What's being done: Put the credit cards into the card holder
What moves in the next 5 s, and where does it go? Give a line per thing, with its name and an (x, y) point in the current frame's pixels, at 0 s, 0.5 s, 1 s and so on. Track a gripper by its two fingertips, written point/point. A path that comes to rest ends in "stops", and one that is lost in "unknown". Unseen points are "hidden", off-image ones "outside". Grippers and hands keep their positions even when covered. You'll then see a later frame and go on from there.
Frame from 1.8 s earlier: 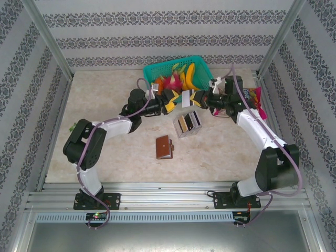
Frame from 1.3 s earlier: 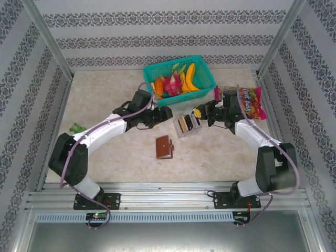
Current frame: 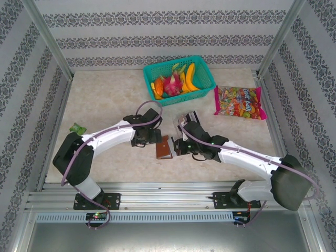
white card with black stripe: (173, 146) (172, 145) (172, 146) (173, 146) (173, 146) (173, 146) (172, 145) (172, 144) (171, 144) (167, 141) (162, 140)
robot's left gripper: (140, 142)/(157, 140) (146, 144)/(161, 141) (148, 145)/(161, 142) (150, 147)/(160, 145) (148, 148)/(160, 145) (148, 148)/(157, 145) (150, 148)/(154, 147) (151, 148)/(154, 147) (151, 149)/(154, 148) (151, 149)/(154, 148) (152, 148)/(156, 146)
robot's right gripper: (175, 146)/(175, 146) (174, 145)/(174, 145) (177, 147)/(177, 147) (177, 147)/(177, 147) (175, 146)/(175, 146) (175, 146)/(175, 146) (174, 145)/(174, 145) (174, 144)/(174, 144) (173, 145)/(173, 145) (166, 141)/(166, 141) (165, 142)/(165, 142)

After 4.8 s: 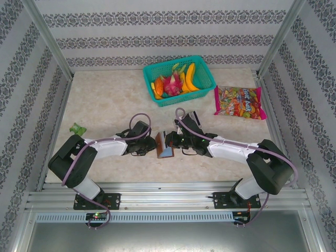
brown leather card holder: (165, 145) (158, 144) (152, 143) (149, 143) (147, 144) (145, 145) (143, 145) (140, 146) (144, 148) (154, 149) (156, 148)
white card with black stripe: (165, 140) (158, 140) (153, 141) (149, 141) (147, 141) (144, 142) (142, 141) (143, 140) (149, 140) (156, 143) (156, 143)
robot's left gripper: (152, 148)/(156, 147) (146, 150)/(155, 145) (140, 144)/(150, 134) (135, 144)/(146, 133) (136, 144)/(145, 135) (137, 140)/(140, 137) (134, 140)/(134, 140) (126, 151)/(126, 150) (129, 151)/(129, 151) (141, 147)/(141, 147) (132, 142)/(141, 138)
robot's right gripper: (165, 141)/(165, 141) (161, 141)/(161, 141) (155, 143)/(155, 143) (151, 142)/(151, 142) (148, 142)/(148, 142) (146, 143)/(146, 143) (145, 144)/(145, 144) (141, 143)/(141, 143) (150, 141)/(150, 141) (157, 144)/(158, 144) (158, 145)/(158, 145)

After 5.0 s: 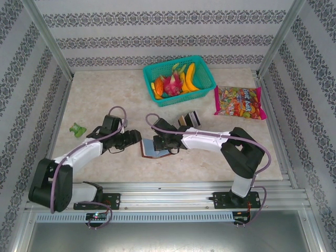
white card with black stripe: (156, 143) (155, 144) (155, 144) (154, 145) (154, 145) (154, 146) (154, 146) (152, 147) (149, 147) (144, 149) (145, 149)
robot's left gripper: (132, 142)/(141, 138) (140, 148)/(145, 146) (140, 148)/(141, 148) (140, 148)/(142, 147) (140, 148)/(142, 147) (140, 148)/(142, 147) (139, 148)/(142, 147) (135, 150)/(139, 149) (135, 151)/(136, 151) stops
robot's right gripper: (158, 145)/(159, 145) (157, 144)/(157, 144) (158, 145)/(158, 145) (157, 145)/(157, 145) (158, 146)/(158, 146) (155, 147)/(155, 147) (154, 147)/(154, 147) (152, 148)/(155, 148) (152, 147)/(152, 147) (148, 149)/(148, 149) (153, 144)/(156, 144)

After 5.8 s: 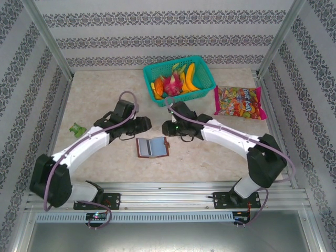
black credit card: hidden (188, 122) (188, 122) (188, 122) (188, 122) (188, 122) (188, 122) (188, 122) (187, 115) (187, 111) (177, 110)
robot's left gripper: (143, 128)/(150, 125) (170, 125)/(178, 122) (172, 126)/(180, 122) (173, 127)/(180, 123) (173, 127)/(179, 124) (173, 127)/(180, 124) (173, 127)/(180, 124) (174, 127)/(180, 124) (173, 127)/(180, 123) (167, 116)/(174, 111) (171, 111)/(174, 107)
robot's right gripper: (165, 130)/(170, 130) (192, 120)/(197, 120) (190, 120)/(195, 119) (189, 121)/(195, 119) (189, 121)/(195, 119) (190, 120)/(194, 119) (191, 120)/(194, 118) (191, 118)/(192, 118) (193, 113)/(193, 113) (189, 110)/(189, 110) (179, 107)/(179, 108)

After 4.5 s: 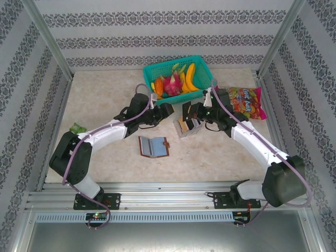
black credit card: (187, 111) (177, 110) (175, 109) (174, 111) (164, 124) (152, 142) (149, 145) (148, 147) (150, 147) (153, 146) (155, 146)
robot's left gripper: (167, 116)/(174, 111) (171, 111)/(174, 107) (170, 110)/(171, 108) (171, 109)/(171, 109) (161, 122)/(162, 122) (148, 143)/(149, 142) (146, 145)/(147, 145) (145, 148)/(145, 148) (147, 147)/(147, 147) (150, 146)/(150, 146) (153, 145)/(154, 145)
robot's right gripper: (189, 110)/(190, 110) (179, 107)/(179, 107) (179, 108)/(179, 108) (178, 108)/(178, 108) (177, 121)/(179, 123) (158, 142)/(158, 142) (157, 146)/(158, 146) (163, 145)/(164, 145) stops

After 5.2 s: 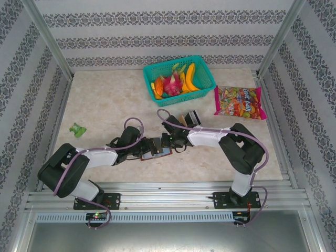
black credit card: (156, 145) (161, 145) (161, 145) (160, 145) (160, 144) (161, 145) (162, 144) stops
robot's left gripper: (152, 146)/(154, 145) (151, 148)/(153, 147) (146, 145)/(150, 144) (139, 150)/(148, 145) (144, 149)/(149, 146) (146, 149)/(146, 148) stops
robot's right gripper: (164, 144)/(166, 144) (168, 142)/(171, 143) (162, 141)/(167, 141) (158, 145)/(166, 143) (157, 146)/(166, 143) (155, 148)/(166, 144) (159, 147)/(169, 143) (163, 145)/(170, 142) (164, 142)/(168, 140) (160, 141)/(166, 140) (155, 143)/(161, 143)

